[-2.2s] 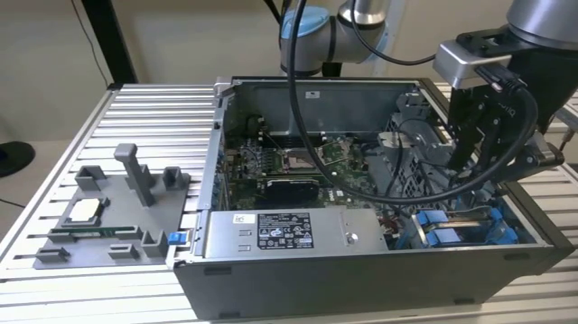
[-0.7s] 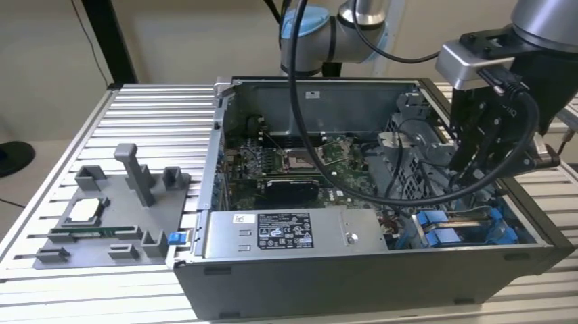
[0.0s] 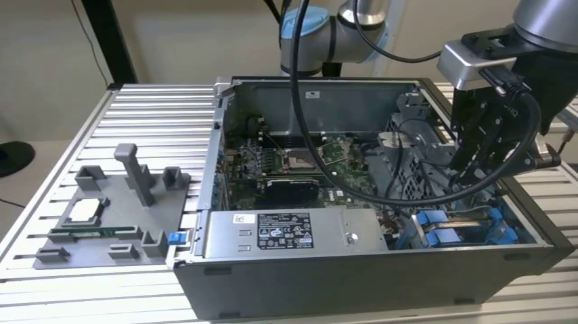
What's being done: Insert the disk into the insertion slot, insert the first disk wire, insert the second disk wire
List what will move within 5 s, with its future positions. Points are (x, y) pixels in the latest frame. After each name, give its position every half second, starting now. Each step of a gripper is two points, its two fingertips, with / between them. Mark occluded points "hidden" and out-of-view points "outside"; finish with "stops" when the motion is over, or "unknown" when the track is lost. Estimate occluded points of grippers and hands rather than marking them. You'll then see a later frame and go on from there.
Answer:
gripper: (449, 143)/(489, 193) (450, 142)/(489, 192) (450, 142)/(489, 193) (452, 143)/(491, 195) (452, 143)/(491, 195) (465, 174)/(465, 174) (465, 174)/(465, 174) (465, 174)/(465, 174) (465, 174)/(465, 174) (467, 175)/(467, 175) (470, 175)/(470, 175)

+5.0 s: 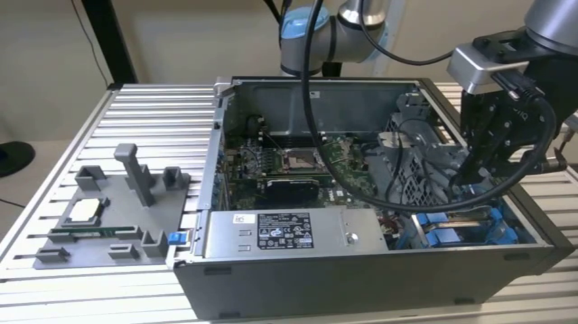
black disk cable: (440, 181) (445, 177) (451, 175) (455, 175) (458, 176) (458, 178) (458, 179) (457, 180) stops
gripper: (470, 175)/(470, 175) (478, 177)/(478, 177) (488, 179)/(488, 179) (495, 182)/(495, 182) (497, 188)/(497, 188) (494, 192)/(494, 192) (494, 195)/(494, 195) (490, 197)/(490, 197) (488, 198)/(488, 198) (487, 200)/(487, 200) (486, 202)/(486, 202)

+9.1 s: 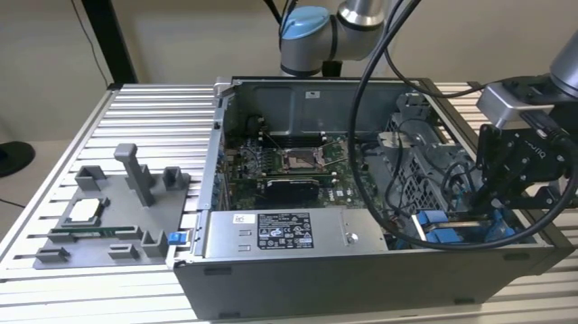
gripper: (481, 205)/(481, 205) (480, 207)/(480, 207) (479, 208)/(479, 208) (479, 208)/(479, 208) (479, 207)/(479, 207) (479, 206)/(479, 206) (477, 209)/(477, 209) (476, 210)/(476, 210) (465, 180)/(501, 232) (472, 170)/(510, 223) (479, 159)/(520, 212)

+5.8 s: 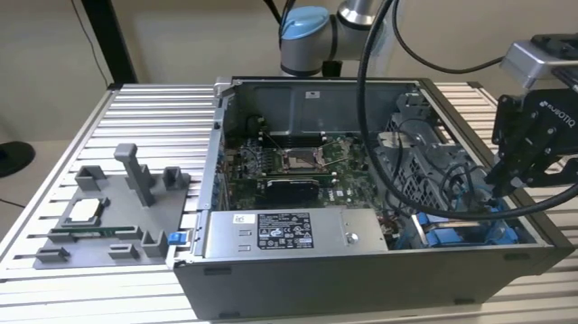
gripper: (484, 154)/(527, 207) (490, 155)/(533, 208) (507, 187)/(507, 187) (507, 176)/(524, 196) (499, 157)/(545, 211) (498, 162)/(544, 216) (496, 160)/(539, 216) (495, 159)/(535, 215) (495, 157)/(533, 215) (502, 162)/(540, 222) (504, 164)/(542, 225)

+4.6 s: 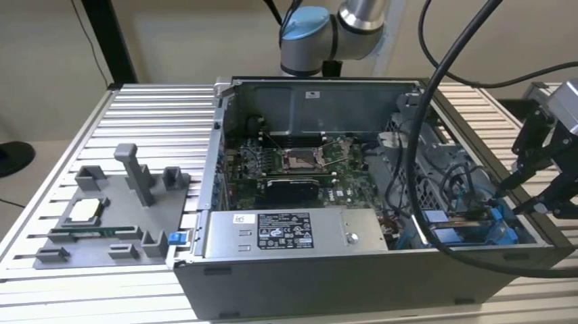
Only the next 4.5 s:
gripper: (503, 163)/(541, 223) (504, 164)/(542, 225) (502, 163)/(539, 224) (499, 161)/(534, 221) (498, 160)/(532, 220) (496, 156)/(527, 217) (494, 150)/(521, 210) (492, 145)/(518, 205) (496, 176)/(496, 176) (496, 176)/(496, 176)

